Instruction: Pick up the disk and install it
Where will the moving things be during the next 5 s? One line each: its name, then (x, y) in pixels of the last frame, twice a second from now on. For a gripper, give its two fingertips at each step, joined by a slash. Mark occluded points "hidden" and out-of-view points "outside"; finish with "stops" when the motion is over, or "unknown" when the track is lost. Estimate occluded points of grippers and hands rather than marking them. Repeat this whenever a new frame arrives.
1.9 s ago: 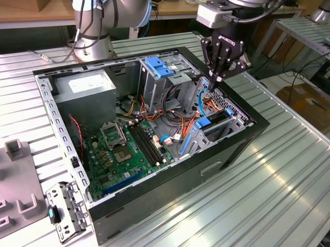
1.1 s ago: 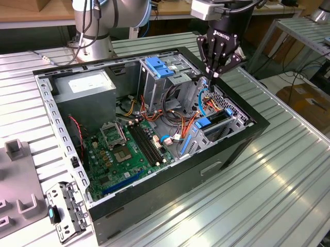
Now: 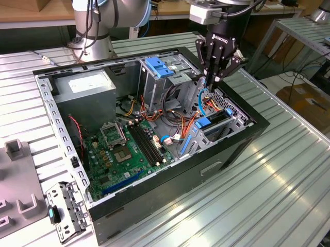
gripper: (210, 86)/(214, 89) (209, 89)/(214, 92) (211, 93)/(213, 94) (212, 94)/(213, 95) (212, 96)/(214, 98) (211, 98)/(213, 99) (211, 98)/(213, 100) (211, 98)/(213, 100) (211, 98)/(213, 100) (211, 99)/(213, 100) (213, 101)/(215, 102)

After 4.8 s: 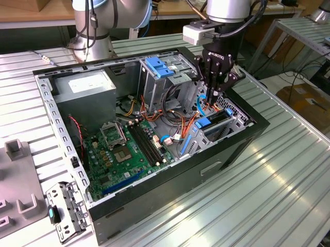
gripper: (212, 100)/(214, 101) (214, 102)/(216, 104) (214, 103)/(216, 105) (214, 103)/(216, 104) (214, 103)/(216, 104) (213, 103)/(215, 105) (213, 104)/(215, 106) (214, 106)/(216, 107) (215, 107)/(217, 109) stops

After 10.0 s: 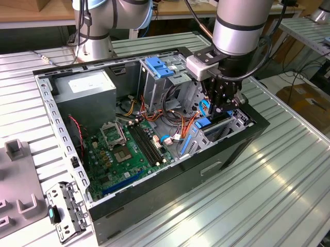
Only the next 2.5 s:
gripper: (215, 112)/(216, 113) (214, 110)/(218, 114) (216, 107)/(220, 110) (218, 104)/(221, 108) (218, 103)/(222, 107) (220, 105)/(220, 105)

